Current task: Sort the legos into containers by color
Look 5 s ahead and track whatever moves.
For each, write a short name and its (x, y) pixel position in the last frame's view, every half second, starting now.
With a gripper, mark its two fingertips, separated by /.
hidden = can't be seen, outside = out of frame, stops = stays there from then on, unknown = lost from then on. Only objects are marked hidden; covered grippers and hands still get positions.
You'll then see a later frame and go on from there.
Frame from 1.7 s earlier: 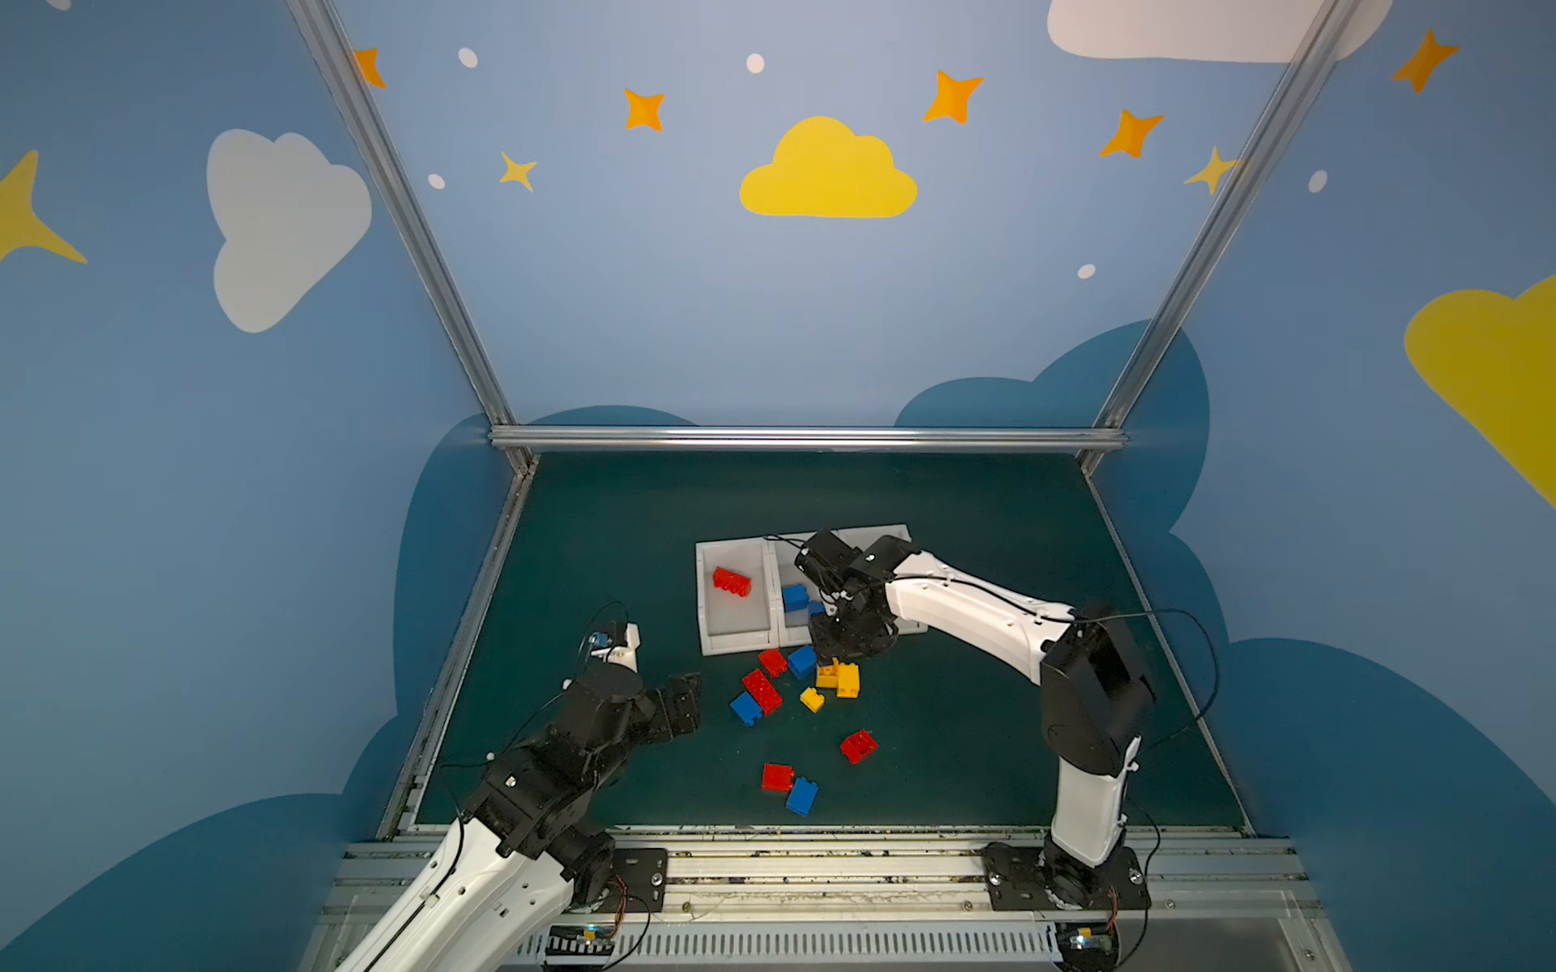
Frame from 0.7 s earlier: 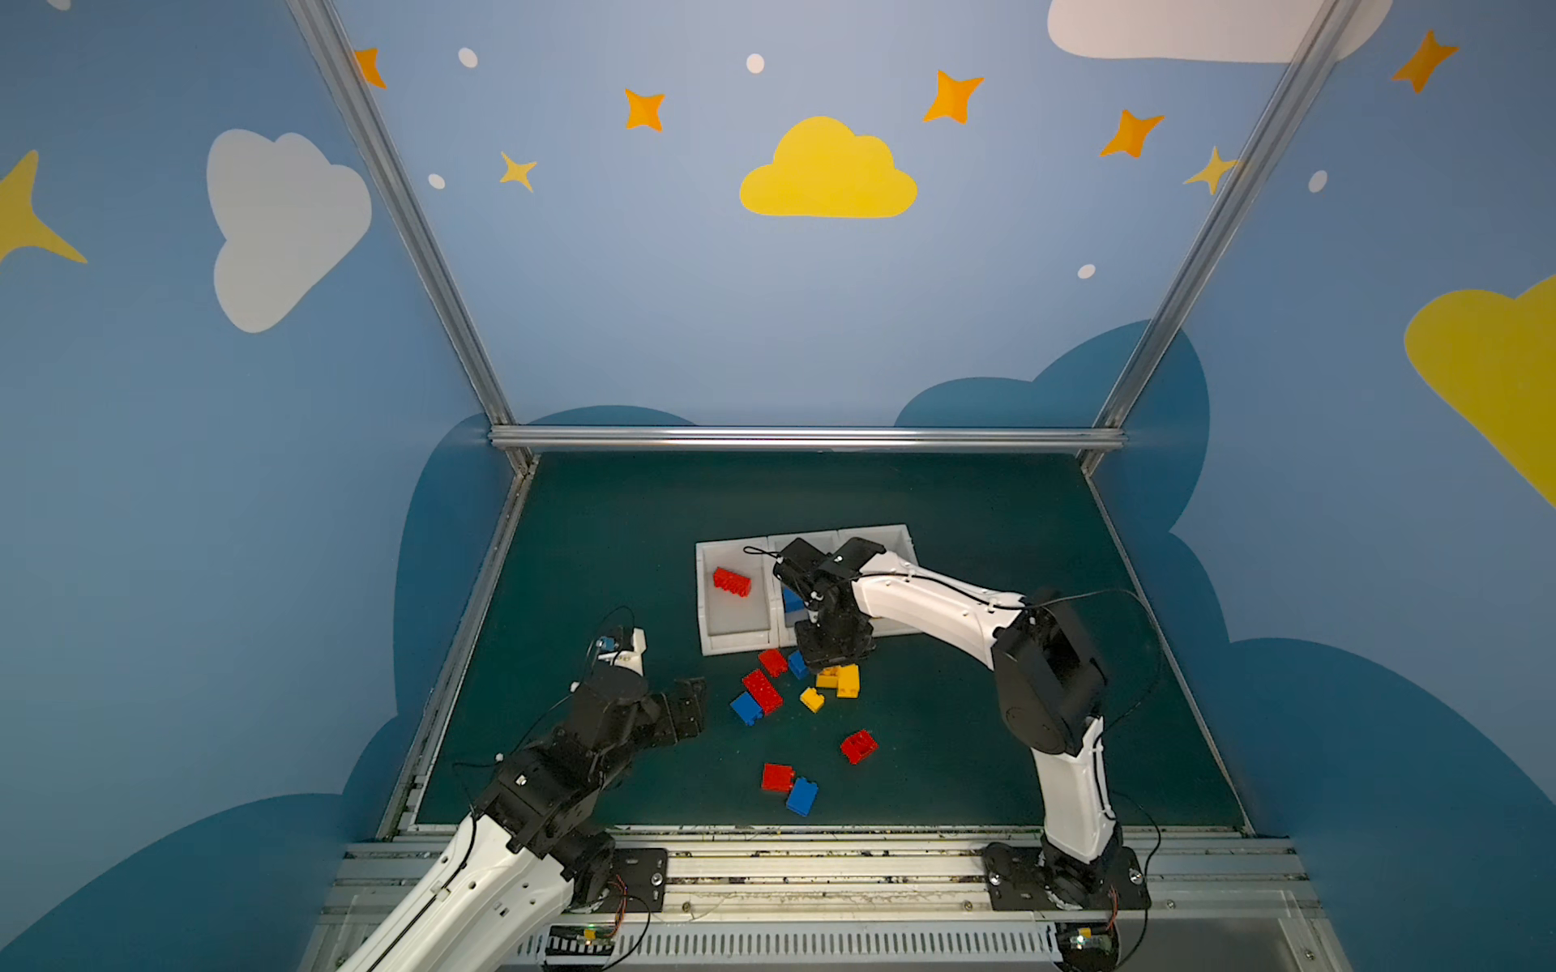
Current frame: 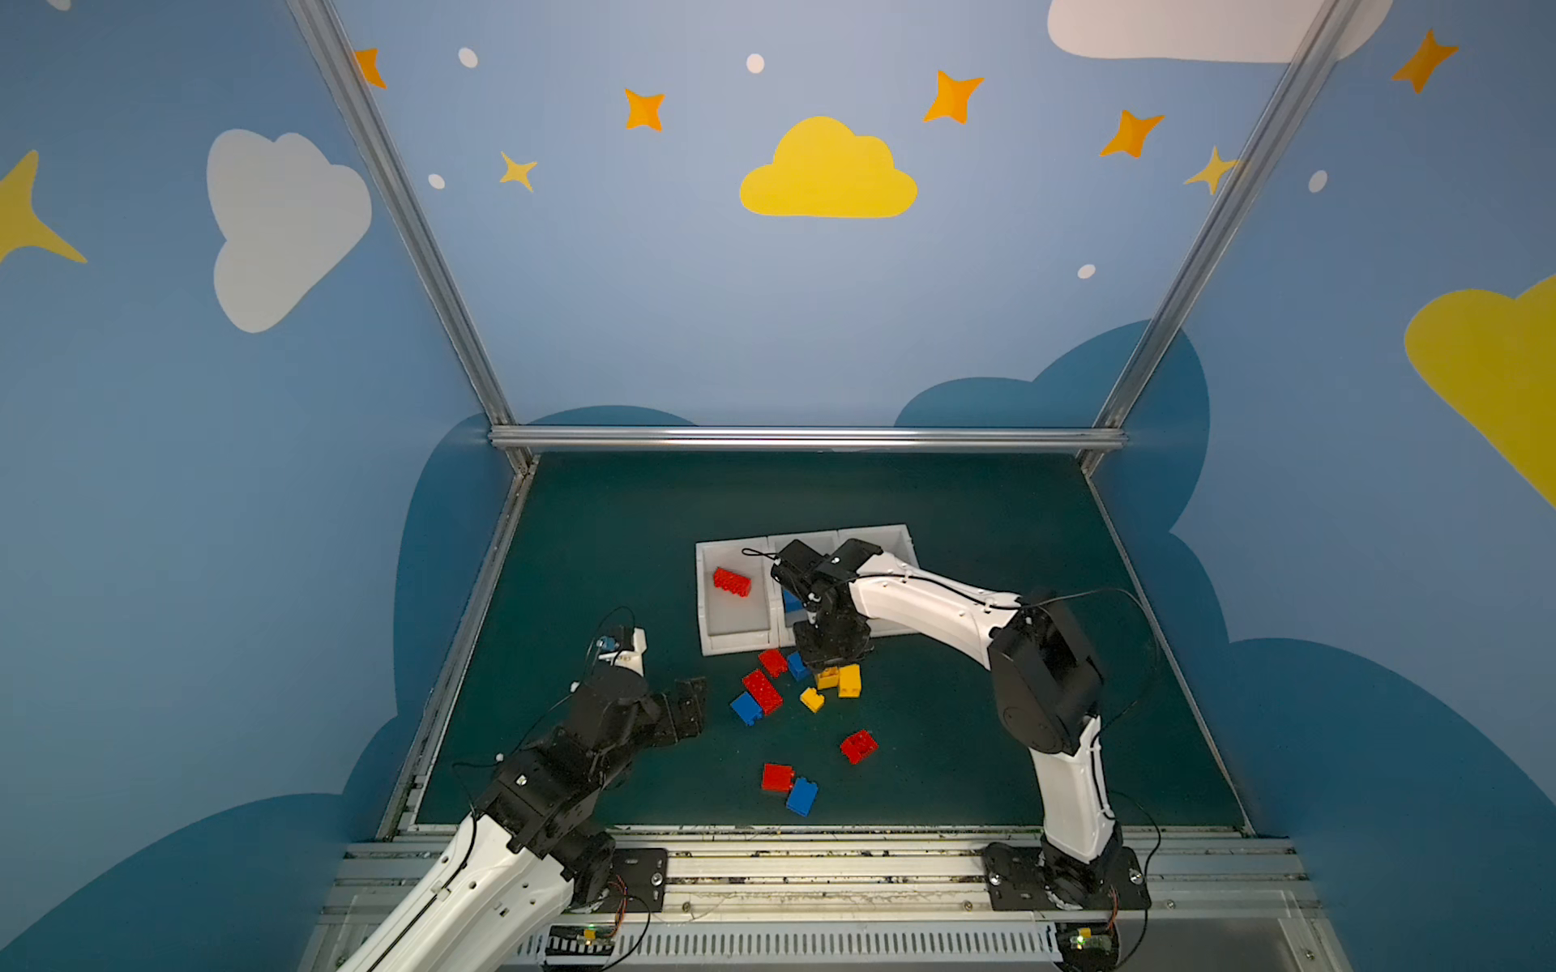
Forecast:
yellow lego brick: (827, 673) (822, 655) (817, 637) (844, 601) (892, 588) (898, 601) stops
left gripper: (705, 690)/(705, 727) (705, 690)/(705, 727) (705, 690)/(705, 727) (707, 690)/(707, 727) (710, 690)/(710, 727) (719, 685)/(719, 723) (747, 673)/(745, 712) (798, 654)/(786, 690) (827, 648)/(806, 679) stops
right gripper: (812, 671)/(841, 663) (807, 651)/(836, 644) (802, 632)/(832, 625) (831, 592)/(862, 588) (880, 556)/(914, 559) (888, 569)/(922, 573) (905, 597)/(938, 605) (924, 632)/(955, 642) (930, 645)/(962, 655) stops

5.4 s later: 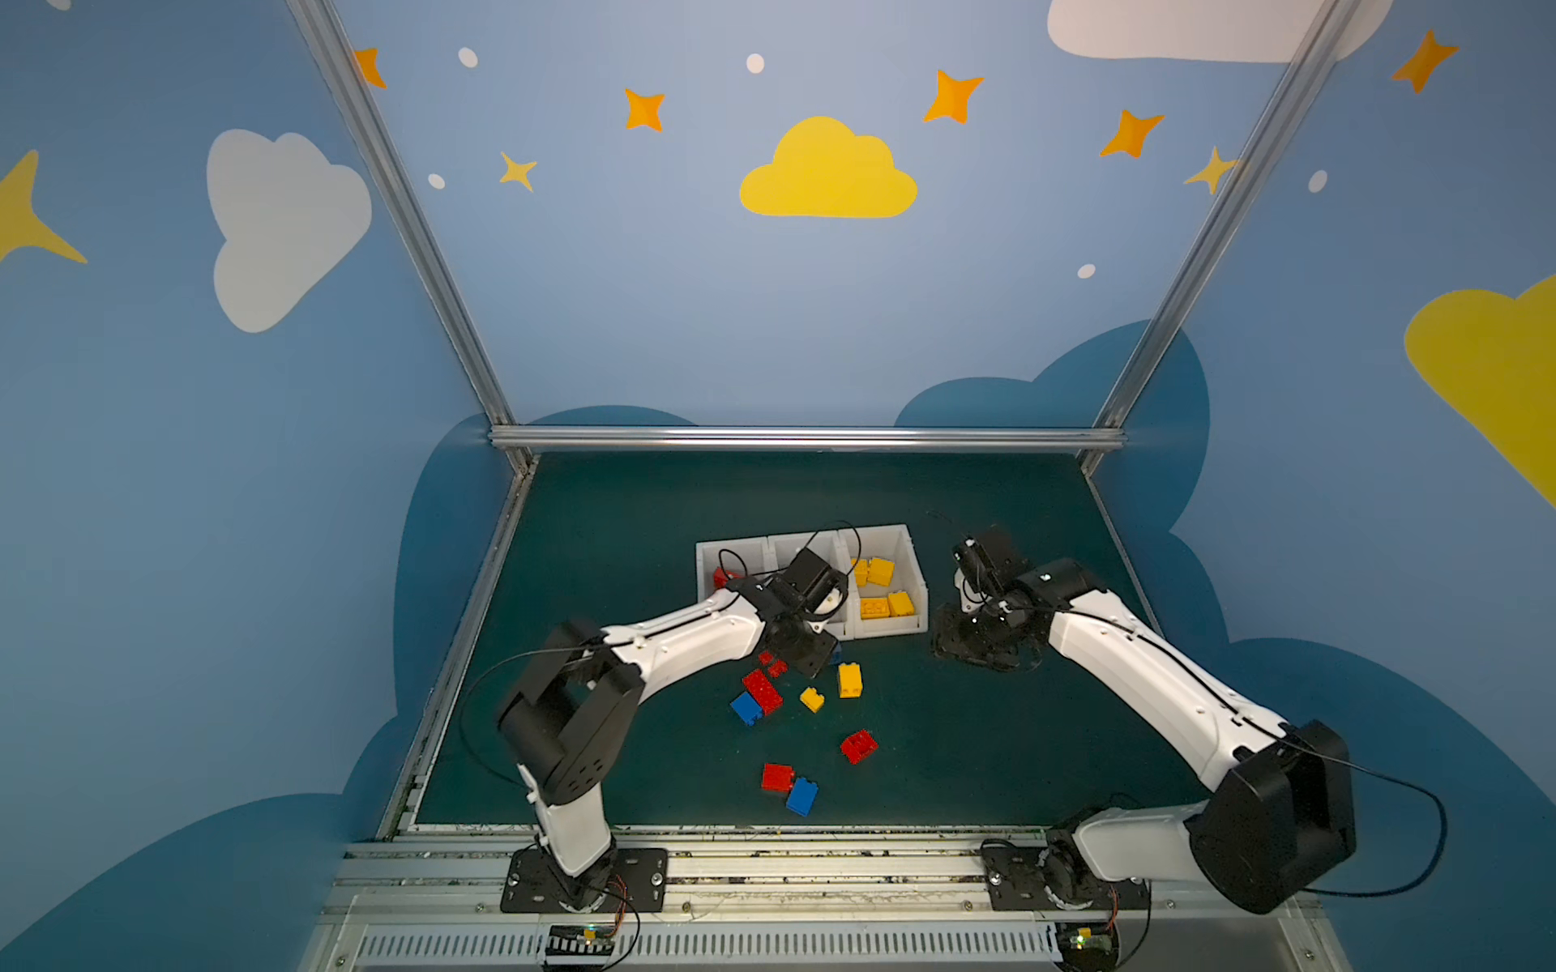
blue lego brick: hidden (822, 685) (829, 693) (829, 693) hidden hidden hidden (810, 595) (814, 600) (814, 600) hidden
left gripper: (829, 646)/(807, 671) (822, 566)/(807, 598) (829, 607)/(810, 639) (837, 662)/(816, 696) (845, 679)/(821, 709) (844, 675)/(825, 700) (846, 637)/(827, 663) (824, 573)/(810, 603) (817, 581)/(802, 615) (738, 619)/(731, 659) (696, 648)/(697, 688)
right gripper: (934, 649)/(965, 659) (934, 649)/(965, 659) (938, 649)/(970, 659) (936, 651)/(968, 661) (936, 653)/(968, 663) (936, 654)/(968, 663) (938, 654)/(970, 663) (941, 654)/(972, 663) (941, 651)/(972, 661) (847, 657)/(882, 659) (770, 670)/(805, 670)

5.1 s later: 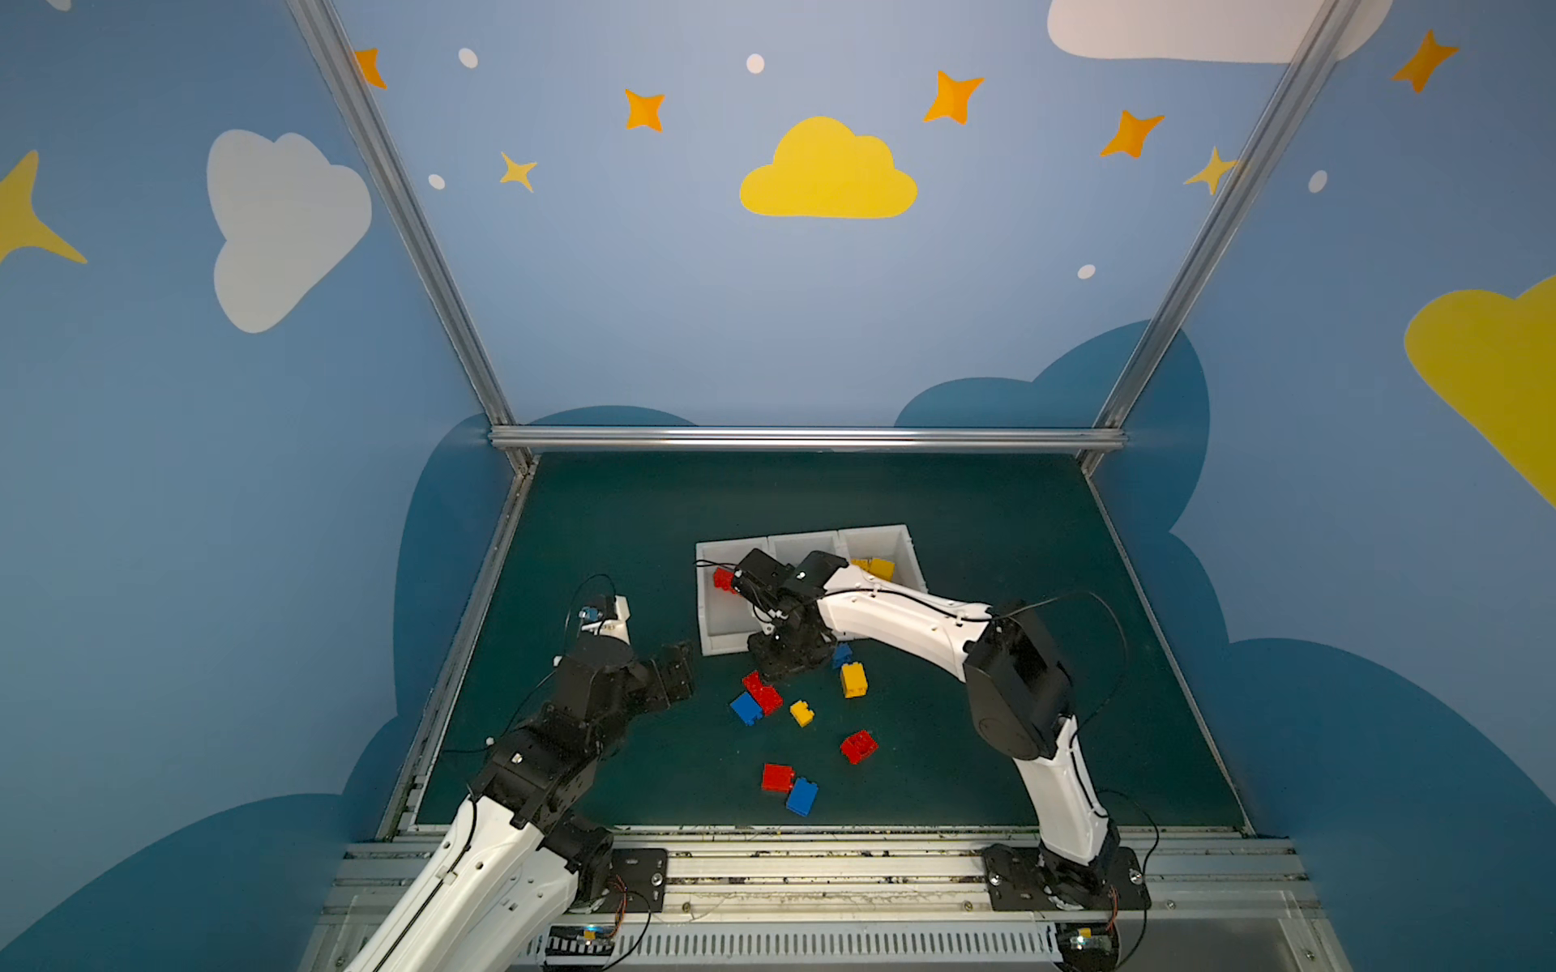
long red lego brick: (763, 693) (763, 695) (763, 695) (763, 695) (764, 695) (771, 694) (794, 688) stops

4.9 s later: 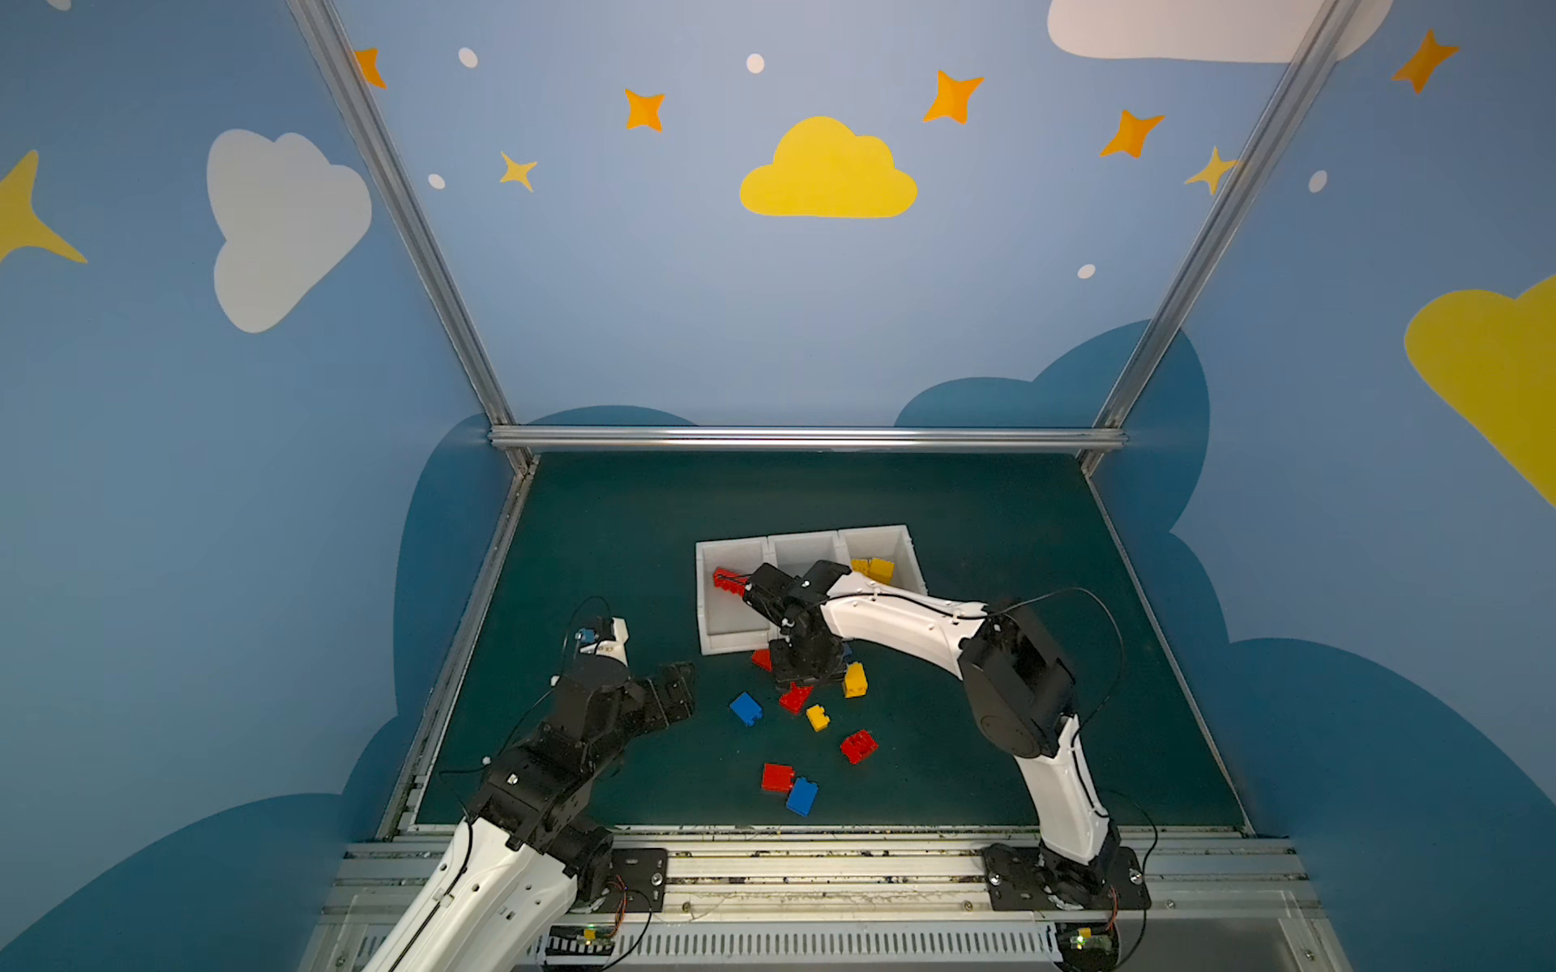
long red lego brick: (797, 693) (795, 690) (793, 671) (762, 599) stops
left gripper: (690, 673)/(695, 712) (691, 673)/(695, 712) (693, 673)/(695, 712) (698, 675)/(701, 714) (698, 685)/(703, 724) (707, 684)/(709, 723) (733, 695)/(733, 734) (751, 697)/(746, 736) (771, 685)/(766, 723) (784, 689)/(770, 722) (781, 692)/(771, 722)
right gripper: (780, 683)/(817, 680) (778, 686)/(809, 683) (776, 668)/(807, 666) (747, 605)/(780, 601) (739, 606)/(776, 602) (748, 590)/(784, 588) (836, 614)/(870, 616) (870, 634)/(905, 639) (890, 645)/(924, 652) (897, 651)/(930, 658) (901, 653)/(935, 661)

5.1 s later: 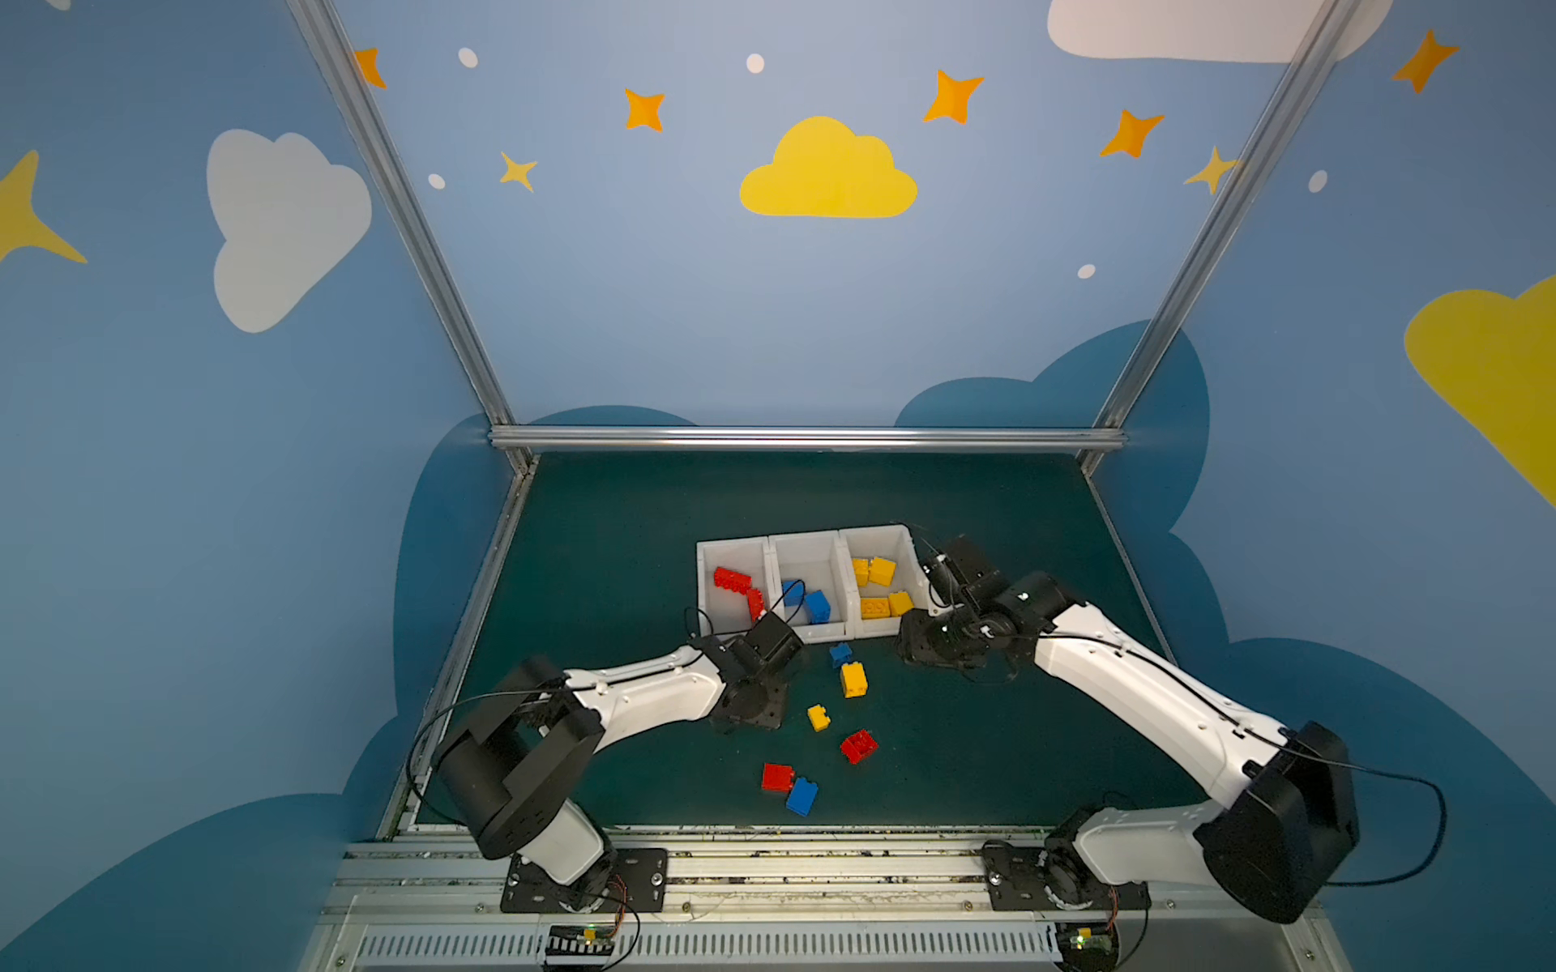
yellow lego brick: (853, 680) (853, 680) (853, 680) (853, 680) (853, 680) (854, 680) (861, 674) (873, 661) hidden (882, 582) (868, 590)
left gripper: (780, 693)/(771, 722) (822, 625)/(812, 654) (827, 566)/(817, 595) (804, 579)/(797, 614) (779, 597)/(774, 636) (737, 635)/(732, 674) (729, 640)/(727, 679) (730, 643)/(727, 682) (733, 651)/(730, 690) (739, 660)/(736, 699) (754, 667)/(751, 706)
right gripper: (902, 654)/(936, 661) (919, 656)/(953, 666) (934, 668)/(968, 678) (923, 673)/(957, 683) (904, 678)/(938, 687) (843, 680)/(876, 680) (847, 675)/(878, 673) (863, 646)/(894, 647) (879, 578)/(908, 580) stops

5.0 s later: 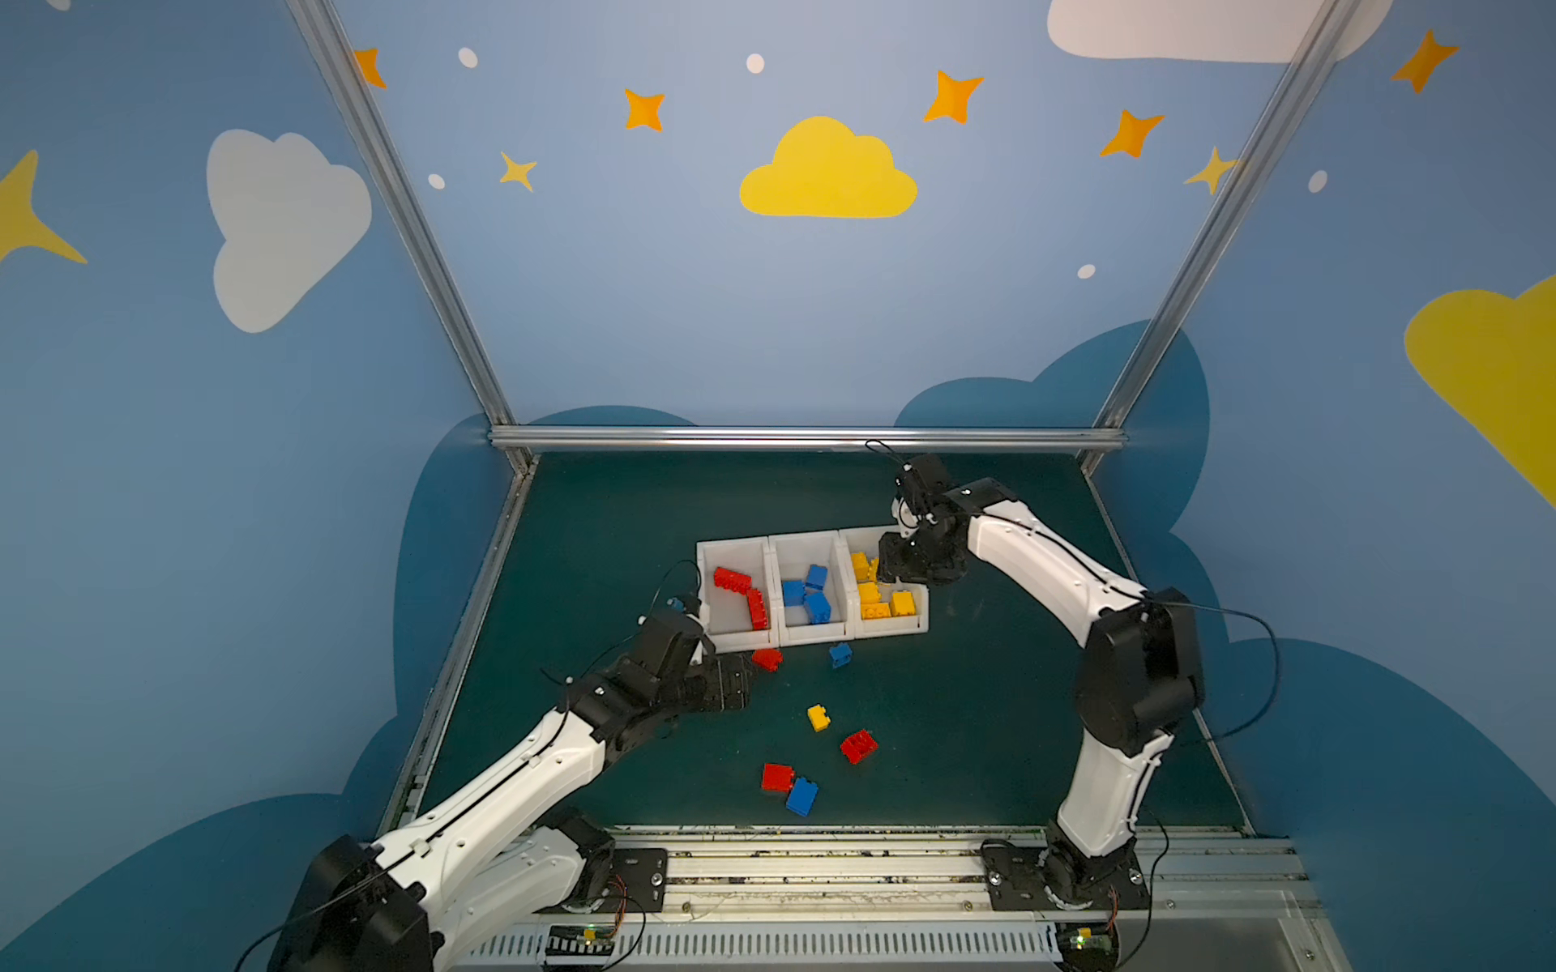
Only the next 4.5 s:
small yellow lego brick: (817, 717) (817, 717) (817, 717) hidden hidden hidden hidden (885, 598) stops
left gripper: (749, 666)/(746, 705) (822, 688)/(814, 727) (844, 693)/(829, 727) (848, 702)/(834, 734) (844, 702)/(832, 727) (851, 687)/(839, 712) (874, 640)/(860, 666) (896, 593)/(882, 621) (871, 565)/(858, 599) (787, 594)/(780, 634)
right gripper: (880, 573)/(914, 578) (919, 627)/(953, 637) (929, 642)/(963, 651) (931, 649)/(965, 659) (931, 651)/(965, 661) (938, 651)/(972, 661) (944, 657)/(977, 668) (950, 663)/(982, 675) (949, 667)/(981, 679) (909, 694)/(942, 702)

